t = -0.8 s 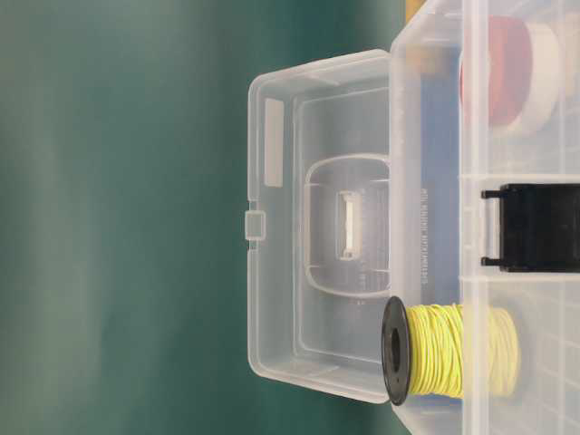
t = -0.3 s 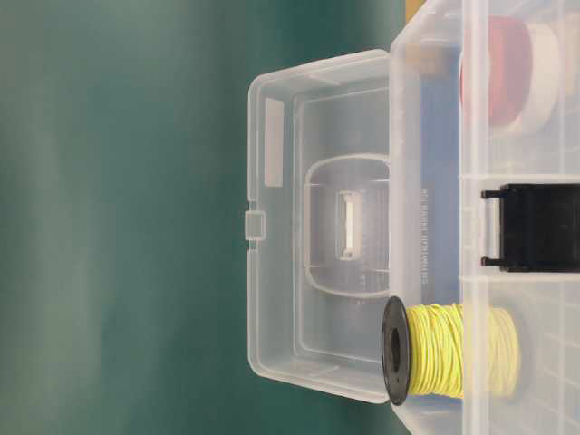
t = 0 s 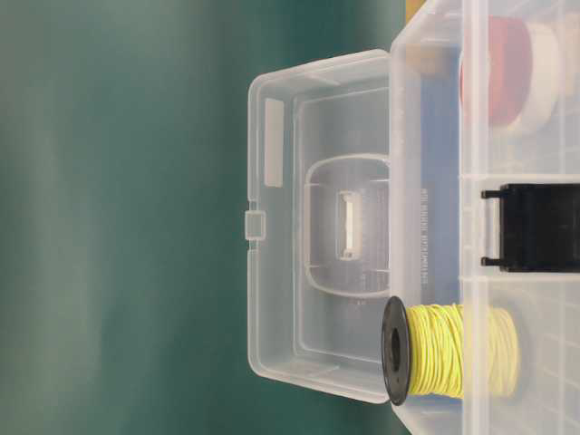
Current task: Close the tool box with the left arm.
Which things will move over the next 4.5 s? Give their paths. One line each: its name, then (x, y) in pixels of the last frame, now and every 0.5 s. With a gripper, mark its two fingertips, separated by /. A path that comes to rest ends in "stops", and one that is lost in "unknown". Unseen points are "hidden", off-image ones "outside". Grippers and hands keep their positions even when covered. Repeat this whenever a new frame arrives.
clear plastic tool box lid: (319, 227) (319, 227) (319, 227) (319, 227) (298, 227) (290, 227) (352, 224) (391, 222) stops
black robot gripper: outside (120, 326)/(124, 329) (210, 292)/(214, 296) (282, 267)/(285, 272) (224, 272)/(229, 278) (232, 311)/(238, 320) (234, 376)/(240, 386) outside outside outside

